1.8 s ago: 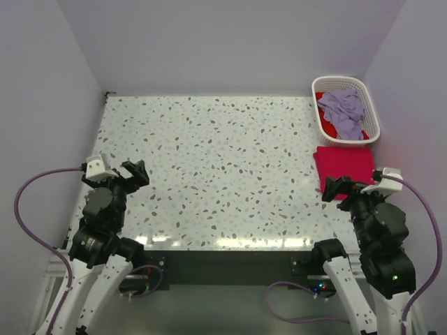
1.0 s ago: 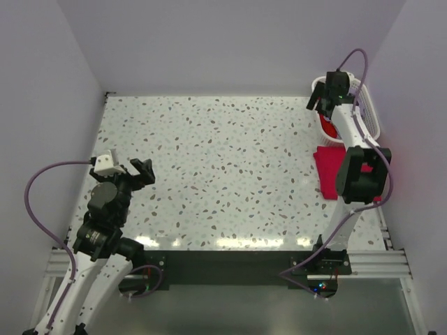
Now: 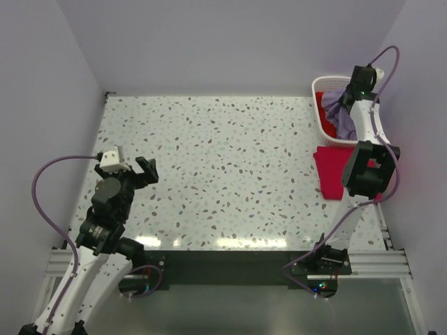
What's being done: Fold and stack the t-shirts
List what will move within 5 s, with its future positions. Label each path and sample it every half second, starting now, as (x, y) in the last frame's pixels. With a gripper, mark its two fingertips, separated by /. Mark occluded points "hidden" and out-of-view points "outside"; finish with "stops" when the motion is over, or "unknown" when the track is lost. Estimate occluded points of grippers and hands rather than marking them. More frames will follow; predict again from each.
purple t-shirt: (344, 114) (301, 92) (245, 138) (218, 161) (216, 162) (210, 168) (195, 182) (194, 183) (194, 183) (195, 183) (205, 188)
robot's left gripper: (128, 164)/(153, 158) (130, 165)/(155, 159) (132, 167)/(158, 162) (158, 182)/(179, 177) (182, 187)/(196, 185) (175, 168)/(177, 168) (151, 152)/(167, 148) (151, 166)/(168, 160) (165, 146)/(178, 138) (177, 136)/(177, 136) (245, 141)/(245, 141)
robot's right gripper: (347, 102)/(347, 102) (289, 52)/(289, 52) (257, 136)/(269, 136) (256, 189)/(270, 186) (232, 195)/(245, 188) (228, 215)/(228, 215) (190, 240)/(198, 229) (223, 180)/(233, 176) (233, 190)/(243, 186) (238, 187)/(249, 183) (276, 167)/(293, 165)

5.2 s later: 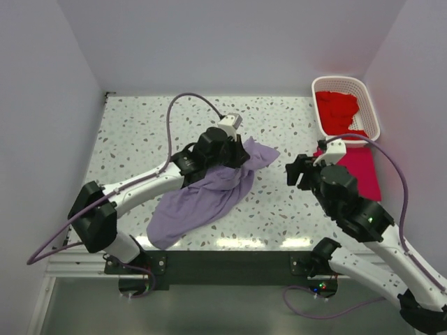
purple t-shirt: (210, 191) (209, 193) (208, 195) (211, 195) (214, 193) (214, 193) (214, 193) (212, 187) (212, 172) (225, 175) (230, 177)
robot's left gripper: (248, 155)/(249, 155) (247, 185)/(257, 188) (223, 171)/(236, 174) (217, 180)/(231, 183) (235, 168)/(249, 175) (253, 159)/(265, 168) (254, 167)/(255, 167) (208, 119)/(208, 119) (167, 97)/(167, 97) (125, 100)/(131, 97) (157, 122)/(175, 117)
robot's right gripper: (285, 165)/(303, 164) (269, 184)/(289, 182) (261, 164)/(278, 167) (271, 175)/(271, 175) (280, 203)/(280, 203) (279, 203)/(279, 203) (278, 203)/(278, 203) (281, 201)/(281, 201) (294, 193)/(294, 193) (310, 189)/(320, 193) (273, 177)/(286, 178)

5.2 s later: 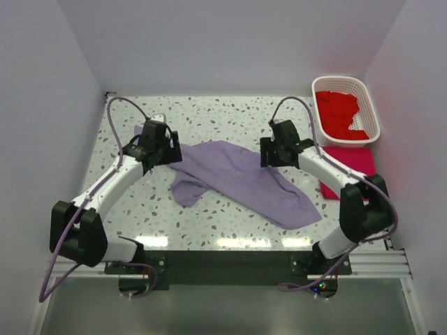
purple t-shirt: (230, 177) (230, 177) (237, 170) (251, 154) (250, 155) (246, 159) (245, 161) (244, 161) (244, 161) (243, 161) (233, 167)
robot's left gripper: (160, 159)/(179, 155) (168, 190)/(188, 189) (168, 183)/(168, 183) (159, 176)/(159, 176) (160, 186)/(162, 186) (152, 184)/(167, 179) (166, 168)/(181, 165) (175, 163)/(182, 162) (176, 161)/(177, 161) (170, 160)/(171, 160) (161, 160)/(162, 160)
robot's right gripper: (262, 163)/(276, 163) (253, 158)/(271, 155) (268, 145)/(269, 145) (278, 120)/(295, 122) (258, 188)/(274, 187) (266, 202)/(282, 202) (247, 192)/(260, 191) (202, 176)/(212, 175) (197, 176)/(205, 175) (197, 183)/(197, 183) (203, 230)/(203, 229)

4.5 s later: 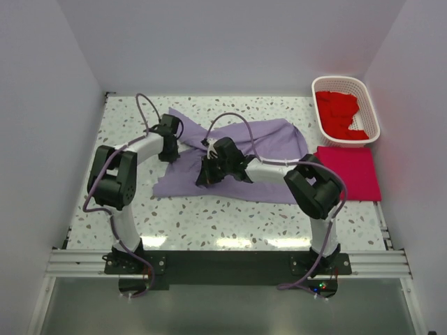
purple t-shirt: (242, 161) (233, 168) (231, 168) (230, 168) (230, 168) (227, 169) (222, 169) (217, 169) (217, 169) (217, 173) (217, 168)
robot's left gripper: (170, 160)/(171, 160) (161, 160)/(162, 160) (158, 160)/(159, 160) (158, 160)/(159, 160) (158, 160)/(159, 160) (157, 159)/(158, 159) (147, 155)/(150, 154) (130, 156)/(147, 148) (151, 183)/(164, 177) (138, 202)/(151, 192) (150, 183)/(161, 178)
robot's right gripper: (197, 183)/(197, 183) (203, 230)/(203, 229) (205, 248)/(210, 236) (177, 216)/(187, 206) (180, 210)/(180, 210) (184, 254)/(185, 250) (215, 201)/(226, 192) (259, 189)/(275, 187) (272, 193)/(288, 194) (281, 201)/(298, 207) (274, 185)/(287, 187)

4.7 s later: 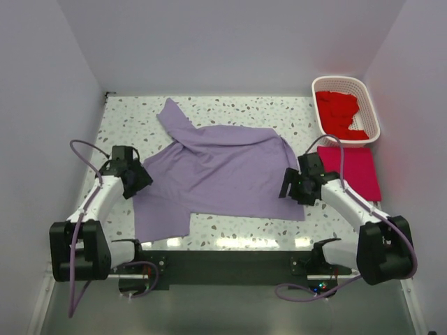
purple t-shirt: (217, 174) (217, 165) (217, 155) (217, 145) (217, 145) (216, 146) (216, 147) (216, 147) (214, 144) (206, 121) (177, 158)
robot's left gripper: (136, 193)/(149, 184) (152, 184)/(161, 179) (152, 152)/(163, 147) (137, 161)/(151, 154) (140, 194)/(150, 189) (148, 192)/(148, 192) (142, 187)/(142, 187) (142, 187)/(142, 187) (139, 185)/(139, 185) (78, 87)/(78, 87) outside
robot's right gripper: (280, 196)/(296, 202) (274, 185)/(286, 187) (274, 155)/(286, 157) (274, 156)/(292, 159) (276, 177)/(294, 180) (279, 176)/(297, 179) (286, 172)/(299, 174) (289, 173)/(298, 175) (292, 174)/(292, 174) (315, 113)/(315, 113) (365, 107)/(365, 107)

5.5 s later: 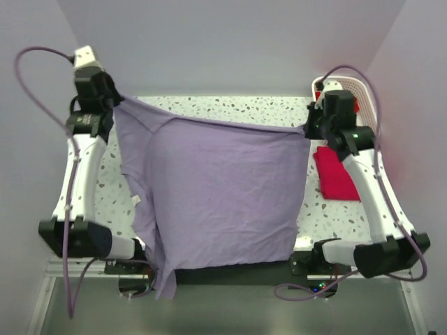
purple t-shirt: (214, 190) (220, 184) (226, 177) (226, 179) (226, 183) (226, 186) stops
robot's left gripper: (110, 89)/(110, 89) (153, 123)/(153, 123) (156, 101)/(156, 101) (157, 114)/(157, 114) (148, 131)/(148, 131) (149, 153)/(149, 153) (150, 161)/(150, 161) (153, 165)/(153, 165) (153, 160)/(153, 160) (157, 141)/(157, 141) (158, 144)/(158, 144)
robot's right gripper: (307, 126)/(307, 126) (289, 141)/(289, 141) (295, 123)/(295, 123) (296, 128)/(296, 128) (301, 135)/(301, 135) (302, 150)/(302, 150) (300, 156)/(302, 157) (306, 157)/(315, 159) (234, 163)/(242, 162) (188, 170)/(193, 166) (183, 171)/(187, 167)

